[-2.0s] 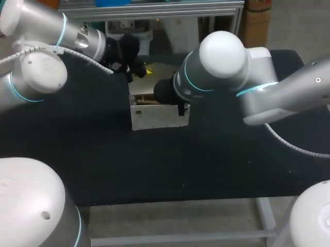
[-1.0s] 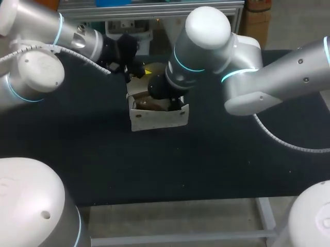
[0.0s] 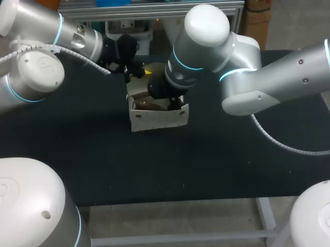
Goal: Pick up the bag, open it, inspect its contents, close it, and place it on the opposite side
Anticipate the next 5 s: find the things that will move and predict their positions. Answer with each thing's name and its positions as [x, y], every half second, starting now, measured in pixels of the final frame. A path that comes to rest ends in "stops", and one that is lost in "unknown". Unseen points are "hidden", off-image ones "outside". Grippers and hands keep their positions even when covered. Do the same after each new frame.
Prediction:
white leather handbag: [158, 101] [158, 101] [159, 101] [160, 104] [163, 108] [166, 110] [166, 112] [166, 114] stops
robot's left gripper: [147, 71] [147, 71] [147, 71] [149, 71] [154, 77] [157, 80] [156, 83] [156, 87] stops
robot's right gripper: [167, 98] [167, 96] [169, 84] [176, 80] [186, 87] [193, 100] [190, 115] [187, 124] [188, 134] [186, 133] [185, 139]

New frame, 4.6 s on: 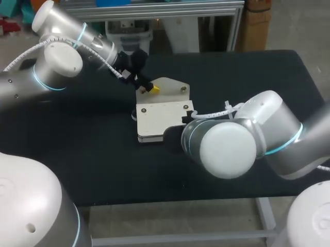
white leather handbag: [166, 115] [166, 115] [166, 116] [166, 117] [166, 118] [166, 118] [167, 120] [167, 123] stops
robot's left gripper: [156, 87] [157, 87] [156, 91] [156, 93] [157, 94] [157, 94] [161, 97] [156, 104] [160, 109] [150, 102] [143, 94]
robot's right gripper: [186, 131] [185, 139] [188, 133] [188, 130] stops

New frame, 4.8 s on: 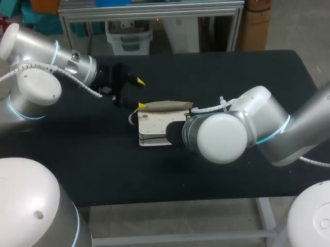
robot's left gripper: [141, 94] [146, 96] [153, 95] [153, 104] [156, 115] [156, 122] [155, 126] [154, 114] [158, 113] [158, 121] [156, 115]

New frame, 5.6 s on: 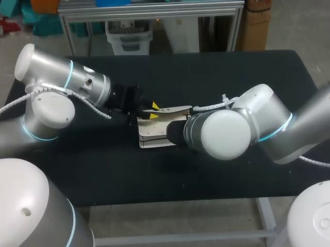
robot's left gripper: [155, 112] [157, 124] [157, 124] [151, 116] [156, 115] [152, 122] [147, 110] [142, 103] [143, 102] [142, 95] [142, 95]
robot's right gripper: [188, 129] [188, 129] [188, 129] [188, 129] [188, 129] [188, 129] [188, 129] [187, 127] [187, 122] [206, 106] [209, 104]

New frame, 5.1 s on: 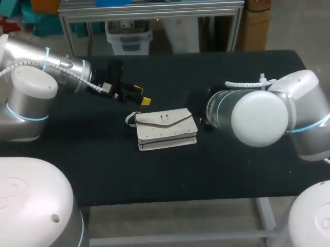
robot's left gripper: [142, 95] [140, 91] [137, 94] [138, 94] [133, 94] [130, 92] [133, 94] [135, 100] [133, 103] [131, 105] [132, 109]
robot's right gripper: [208, 104] [208, 105] [213, 97] [214, 95] [217, 93] [220, 94] [214, 95] [220, 93] [217, 88] [219, 93] [212, 95]

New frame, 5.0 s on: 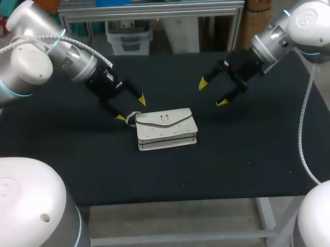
robot's left gripper: [132, 109] [135, 113] [137, 114] [138, 119] [141, 120] [142, 119] [141, 120] [144, 121] [143, 119] stops
robot's right gripper: [212, 95] [203, 99] [197, 104] [193, 108] [191, 113] [189, 116] [189, 118] [190, 116] [191, 114] stops

